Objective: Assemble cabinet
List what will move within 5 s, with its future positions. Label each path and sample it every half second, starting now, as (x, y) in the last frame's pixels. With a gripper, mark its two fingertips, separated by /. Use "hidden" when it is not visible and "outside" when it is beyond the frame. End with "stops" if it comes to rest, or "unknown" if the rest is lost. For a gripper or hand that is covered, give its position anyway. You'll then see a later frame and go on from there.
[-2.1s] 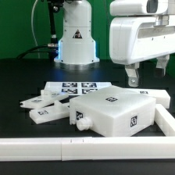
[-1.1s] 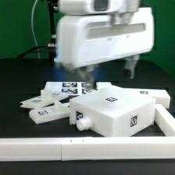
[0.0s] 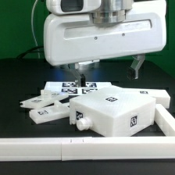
gripper: (85, 85)/(128, 79) (65, 98)/(110, 97) (68, 98)/(110, 101) (62, 105)/(98, 107) (53, 107)/(84, 114) (59, 102)/(88, 111) (64, 101)/(91, 113) (62, 106)/(87, 120) (69, 116)/(94, 132) (72, 118)/(95, 131) (79, 122)/(87, 127)

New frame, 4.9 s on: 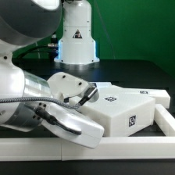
white cabinet body: (112, 110) (112, 110) (114, 102) (115, 93) (118, 87) (121, 84) (125, 87) (128, 91) (131, 96) (134, 104) (134, 104)
gripper: (77, 121)/(89, 128) (79, 122)/(86, 126) (75, 84)/(83, 86) (86, 67)/(96, 68) (105, 50)/(117, 50) (110, 41)/(123, 41) (112, 45)/(125, 44) (119, 49)/(132, 48) (127, 53)/(140, 52) (122, 60)/(143, 58) (91, 45)/(140, 41)

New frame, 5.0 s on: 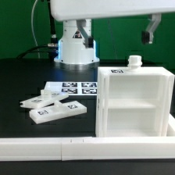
white cabinet body: (134, 104) (134, 104) (134, 104) (134, 104) (134, 104) (134, 104) (134, 104) (129, 103) (129, 103) (132, 102) (141, 84)
gripper: (91, 45)/(140, 41) (87, 46)/(139, 41) (83, 84)/(134, 81) (75, 96)/(125, 93) (67, 97)/(115, 95) (70, 90)/(116, 90) (78, 88)/(123, 89) (77, 89)/(121, 91) (89, 89)/(108, 90) (98, 89)/(100, 89) (104, 73)/(106, 73)

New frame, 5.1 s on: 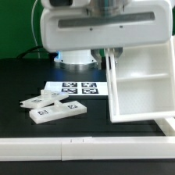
white cabinet body: (143, 80) (142, 90) (142, 100) (137, 105) (130, 110) (137, 114) (137, 117) (135, 118) (135, 118) (135, 118) (133, 118)
gripper: (105, 69)/(107, 69) (105, 75)/(106, 75) (105, 87)/(107, 87) (98, 95)/(100, 95) (90, 100)/(92, 100) (102, 107)/(104, 107) (101, 108)/(105, 108) (87, 95)/(118, 94) (81, 86)/(121, 84) (78, 103)/(117, 101) (77, 112)/(115, 110)

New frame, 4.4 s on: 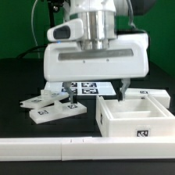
gripper: (77, 97)/(117, 95) (76, 112)/(115, 110) (88, 112)/(103, 111) (101, 111)/(105, 111) (101, 111)/(106, 111) (94, 105)/(119, 104) (77, 87)/(116, 85) (71, 86)/(109, 83) (60, 83)/(97, 81) (44, 84)/(78, 80) (42, 86)/(77, 82)

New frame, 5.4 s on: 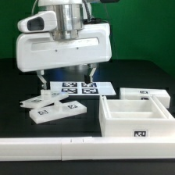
white cabinet door with handle: (58, 112) (58, 112) (59, 109) (60, 105) (67, 100) (85, 90) (102, 80) (115, 80) (133, 76) (138, 66) (137, 60)
white cabinet door with handle: (45, 100) (45, 100) (43, 100) (41, 100) stops
gripper: (49, 89)/(84, 84) (46, 100)/(79, 94) (41, 110)/(74, 104) (50, 108)/(66, 105) (59, 89)/(62, 89) (81, 78)/(84, 78) (91, 72)/(92, 72) (112, 75)/(112, 75) (134, 69)/(135, 70) (142, 58)/(142, 59) (138, 53)/(139, 55)

